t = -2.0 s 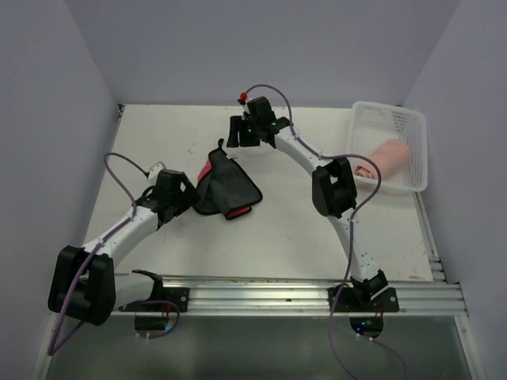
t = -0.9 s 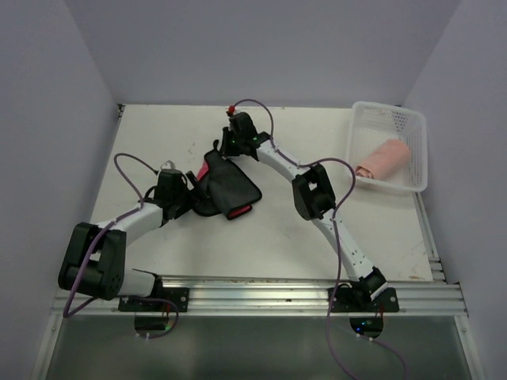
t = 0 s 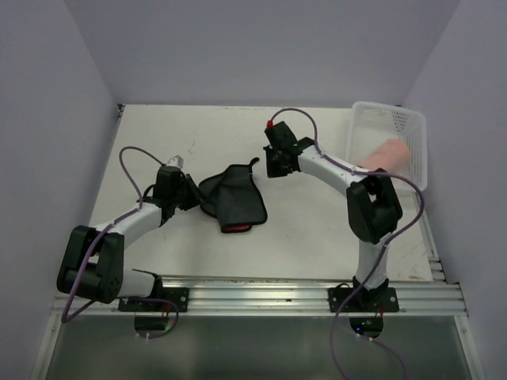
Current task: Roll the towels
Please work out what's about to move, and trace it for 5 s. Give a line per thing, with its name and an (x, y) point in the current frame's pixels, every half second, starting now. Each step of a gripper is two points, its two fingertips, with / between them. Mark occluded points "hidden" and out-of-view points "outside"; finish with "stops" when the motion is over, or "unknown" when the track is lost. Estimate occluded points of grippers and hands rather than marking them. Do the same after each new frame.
red and black towel: (235, 197) (235, 196) (234, 195) (234, 195) (236, 195) (241, 195) (242, 194) (242, 194) (243, 193) (243, 193) (241, 189)
robot's left gripper: (202, 199)/(205, 197) (203, 187)/(214, 184) (201, 177)/(213, 174) (195, 178)/(209, 175) (189, 184)/(205, 180) (198, 190)/(213, 185) (210, 184)/(221, 177) (213, 185)/(223, 178) (217, 175)/(225, 169) (218, 173)/(220, 172) (215, 166)/(215, 166)
robot's right gripper: (271, 176)/(271, 176) (269, 161)/(278, 161) (258, 161)/(268, 163) (254, 157)/(264, 159) (261, 158)/(261, 158) (280, 164)/(280, 164) (282, 164)/(282, 164) (282, 164)/(282, 164) (283, 165)/(283, 165) (284, 165)/(284, 165) (287, 167)/(287, 167)

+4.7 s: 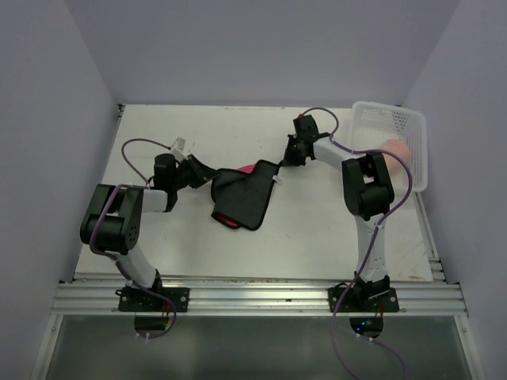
red and black towel: (243, 193) (241, 187) (237, 181) (195, 202) (179, 216) (190, 218) (246, 214) (260, 237) (258, 241) (254, 239) (252, 240)
robot's left gripper: (218, 173)/(219, 172) (213, 162)/(213, 162) (201, 154)/(201, 154) (183, 167)/(183, 167) (185, 178)/(185, 178) (192, 177)/(192, 177) (269, 177)/(269, 177) (256, 182)/(256, 182) (226, 205)/(226, 205) (215, 203)/(215, 203) (214, 205)/(214, 205)
robot's right gripper: (284, 165)/(284, 165) (288, 166)/(288, 166) (292, 144)/(292, 144) (310, 162)/(310, 162) (297, 185)/(298, 185) (267, 196)/(273, 196) (316, 165)/(326, 169) (319, 168)/(331, 173) (306, 185)/(316, 188) (295, 230)/(304, 231) (292, 228)/(300, 230)

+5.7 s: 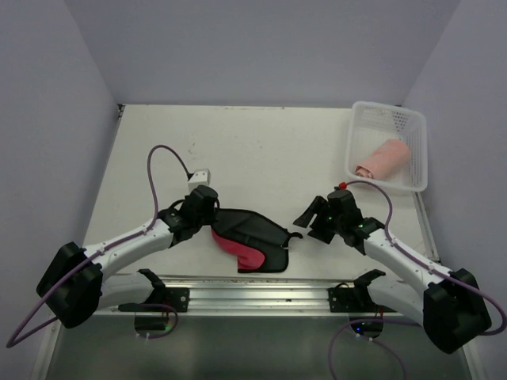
red and black towel: (252, 241) (252, 241) (252, 240) (252, 240) (255, 234) (258, 226) (259, 210) (264, 197) (262, 205) (259, 213) (256, 218)
robot's left gripper: (212, 211)/(212, 211) (212, 211)/(212, 211) (212, 211)/(212, 211) (211, 211)/(211, 211) (210, 206)/(213, 206) (211, 190)/(211, 190) (212, 177)/(212, 177) (219, 174)/(219, 174) (219, 182)/(219, 182) (208, 183)/(208, 183) (218, 191)/(218, 191)
robot's right gripper: (294, 223)/(307, 232) (291, 227)/(302, 238) (290, 228)/(295, 234) (293, 231)/(293, 231) (287, 202)/(287, 202) (291, 180)/(291, 180) (294, 170)/(294, 170) (301, 159)/(301, 159) (307, 158)/(307, 158) (312, 172)/(312, 172) (297, 182)/(297, 182)

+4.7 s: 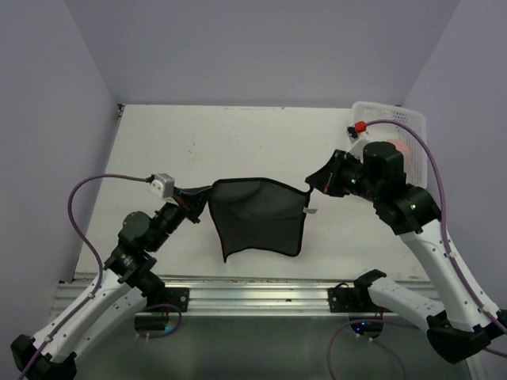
red and black towel: (257, 216) (255, 219) (253, 222) (253, 223) (253, 226) (253, 228) (253, 230) (254, 234) (255, 237) stops
robot's left gripper: (212, 186)/(212, 186) (217, 190)/(217, 190) (217, 189)/(217, 189) (213, 195)/(214, 195) (214, 209)/(215, 210) (213, 208)/(213, 208) (212, 211)/(212, 211) (211, 219)/(211, 219) (210, 224)/(210, 224) (210, 226)/(210, 226) (212, 229)/(212, 229)
robot's right gripper: (308, 178)/(308, 178) (293, 179)/(293, 179) (292, 172)/(292, 172) (291, 177)/(291, 177) (295, 188)/(295, 188) (297, 191)/(297, 191) (302, 196)/(302, 196) (304, 197)/(304, 197) (307, 199)/(307, 199) (307, 212)/(307, 212) (304, 225)/(304, 225)

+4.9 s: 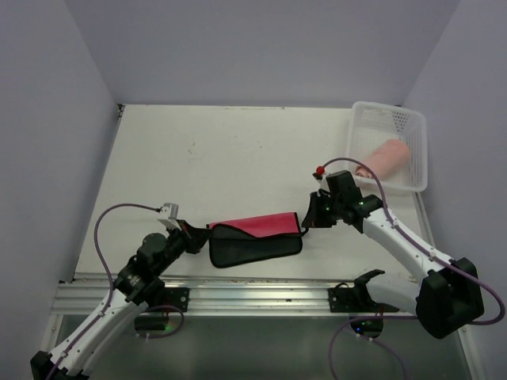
robot's right gripper: (303, 224)/(303, 224) (304, 233)/(304, 233) (295, 236)/(304, 236) (301, 229)/(306, 229) (295, 217)/(296, 217) (293, 221)/(293, 221) (292, 217)/(293, 217) (269, 214)/(270, 214) (235, 219)/(236, 219) (224, 224)/(225, 224) (225, 225)/(228, 224)

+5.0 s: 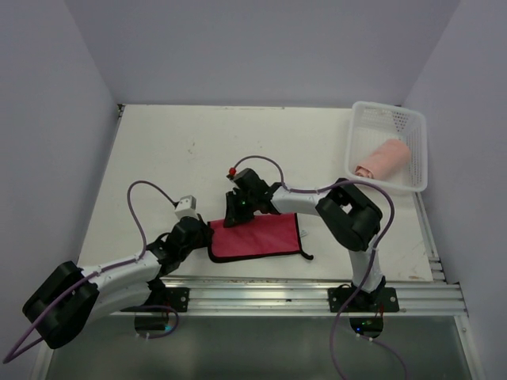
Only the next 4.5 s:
red and black towel: (254, 237) (254, 237) (254, 237) (254, 237) (254, 237) (254, 237) (254, 237) (256, 236) (262, 232) (270, 223)
robot's right gripper: (225, 225)/(228, 224) (239, 222)/(244, 222) (261, 215)/(270, 215) (274, 217)/(284, 218) (280, 212)/(290, 211) (300, 227)/(310, 226) (295, 239)/(305, 239) (298, 239)/(298, 239) (308, 226)/(308, 226) (307, 210)/(307, 210)

